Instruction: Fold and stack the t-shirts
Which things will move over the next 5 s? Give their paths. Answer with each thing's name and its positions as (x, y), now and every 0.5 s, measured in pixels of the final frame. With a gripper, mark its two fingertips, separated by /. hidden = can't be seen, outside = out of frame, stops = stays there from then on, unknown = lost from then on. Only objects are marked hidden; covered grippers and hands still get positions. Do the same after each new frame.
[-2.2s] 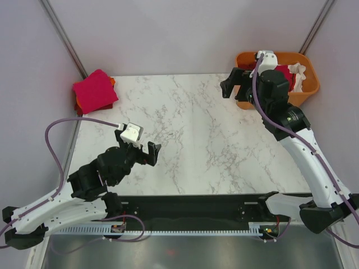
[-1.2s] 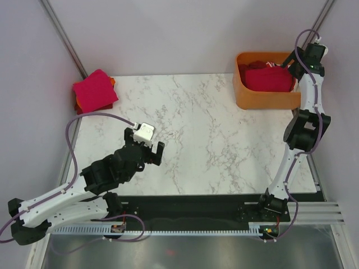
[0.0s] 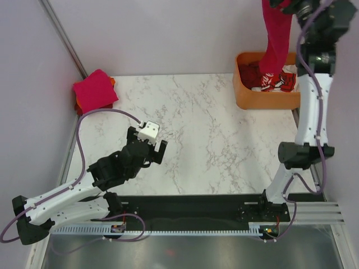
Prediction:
crimson t-shirt: (277, 34) (241, 101) (227, 132) (227, 132) (227, 132) (227, 132) (184, 110) (162, 120) (165, 151) (165, 151) (170, 149)
robot's left gripper: (143, 137)/(163, 145) (141, 136)/(161, 144) (142, 136)/(162, 144) (142, 136)/(162, 145) (142, 137)/(162, 145) (142, 137)/(162, 145) (140, 136)/(160, 143) (130, 133)/(151, 138) (138, 137)/(158, 143) (129, 167)/(148, 163) (133, 186)/(147, 178)
robot's right gripper: outside (254, 39)/(271, 43) (223, 98)/(234, 100) (213, 139)/(225, 138) (213, 141)/(222, 141) (217, 142)/(217, 142) (183, 90)/(183, 90) (208, 71)/(208, 71) (227, 146)/(245, 152) (211, 157)/(226, 158) (206, 158)/(218, 158)

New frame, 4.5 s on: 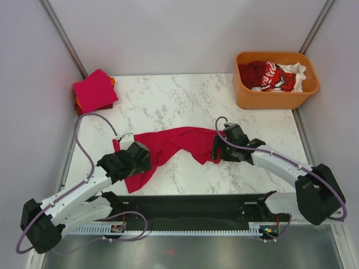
crimson t-shirt: (165, 151) (171, 149) (176, 146) (183, 140) (181, 128) (177, 128) stops
robot's left gripper: (128, 169)/(147, 164) (134, 185)/(147, 178) (143, 171)/(143, 171) (132, 123)/(132, 123) (122, 102)/(135, 95) (114, 125)/(130, 117) (118, 142)/(133, 136) (118, 145)/(125, 142) (121, 144)/(121, 144) (120, 138)/(120, 138) (122, 138)/(122, 138)
robot's right gripper: (211, 157)/(226, 159) (206, 158)/(217, 158) (215, 156)/(215, 156) (225, 113)/(225, 113) (211, 97)/(227, 100) (201, 146)/(216, 145) (202, 160)/(216, 159) (203, 163)/(215, 161) (208, 165)/(209, 165) (203, 168)/(217, 167) (201, 169)/(207, 168)

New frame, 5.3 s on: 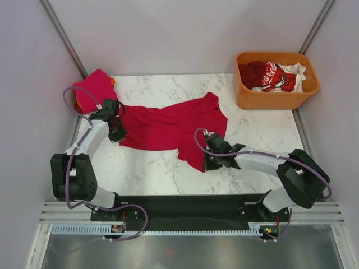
crimson t-shirt: (177, 129) (168, 131) (175, 159) (178, 171) (181, 176) (173, 161) (158, 150) (158, 150) (161, 149) (179, 143) (182, 143)
robot's left gripper: (122, 140)/(122, 140) (111, 121)/(111, 121) (60, 127)/(60, 127) (32, 154)/(32, 154) (45, 130)/(45, 130) (122, 112)/(126, 111) (98, 99)/(115, 90) (105, 134)/(121, 126) (106, 132)/(122, 124) (112, 126)/(128, 119) (120, 153)/(135, 147)
robot's right gripper: (204, 169)/(204, 169) (217, 125)/(217, 125) (261, 114)/(261, 114) (339, 130)/(339, 130) (320, 97)/(320, 97) (198, 78)/(208, 77) (204, 86)/(221, 85) (188, 120)/(201, 120) (195, 119)/(207, 121) (213, 115)/(227, 118) (223, 107)/(240, 110)

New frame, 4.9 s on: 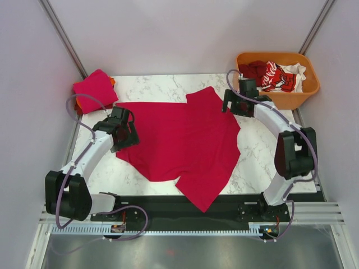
robot's left gripper: (120, 149)/(135, 144) (119, 158)/(130, 153) (124, 155)/(124, 155) (109, 150)/(109, 150) (97, 154)/(97, 154) (107, 154)/(107, 154) (120, 155)/(120, 155) stops
robot's right gripper: (222, 111)/(239, 114) (220, 115)/(236, 117) (217, 115)/(234, 117) (216, 117)/(232, 119) (216, 119)/(233, 121) (212, 136)/(228, 138) (202, 189)/(217, 188) (197, 215)/(212, 212) (197, 213)/(210, 211) (200, 212)/(201, 212) (199, 202)/(210, 200)

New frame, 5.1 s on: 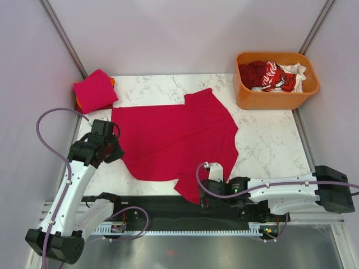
crimson t-shirt: (179, 145) (179, 145) (179, 145) (179, 144) (176, 140) (175, 137) (176, 136) stops
robot's left gripper: (121, 155)/(121, 155) (121, 155)/(121, 155) (121, 155)/(121, 155) (121, 158)/(121, 158) (119, 168)/(119, 168) (123, 166)/(123, 166) (121, 158)/(121, 158) (119, 154)/(119, 154) (115, 151)/(115, 151) (115, 151)/(116, 151) (110, 157)/(125, 145)
robot's right gripper: (200, 202)/(214, 199) (202, 205)/(214, 202) (204, 201)/(204, 201) (205, 193)/(205, 193) (216, 167)/(216, 167) (224, 129)/(224, 129) (207, 115)/(207, 115) (200, 114)/(200, 114) (213, 108)/(213, 108) (207, 110)/(210, 109) (220, 113)/(238, 113)

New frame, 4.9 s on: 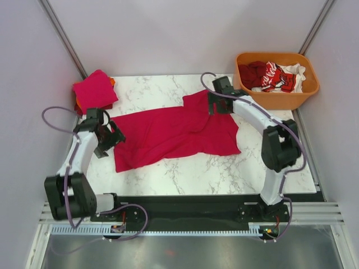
robot's left gripper: (108, 154)/(124, 142) (120, 175)/(128, 163) (116, 173)/(123, 162) (119, 164)/(119, 164) (120, 163)/(120, 163) (117, 163)/(117, 163) (116, 171)/(125, 156) (105, 143)/(117, 132) (108, 149)/(120, 139) stops
robot's right gripper: (215, 112)/(232, 110) (217, 120)/(234, 122) (214, 128)/(231, 130) (234, 138)/(249, 145) (235, 147)/(237, 148) (249, 142)/(249, 142) (248, 134)/(261, 143) (215, 110)/(226, 114) (208, 115)/(215, 117) (211, 116)/(219, 118) (213, 115)/(216, 115)

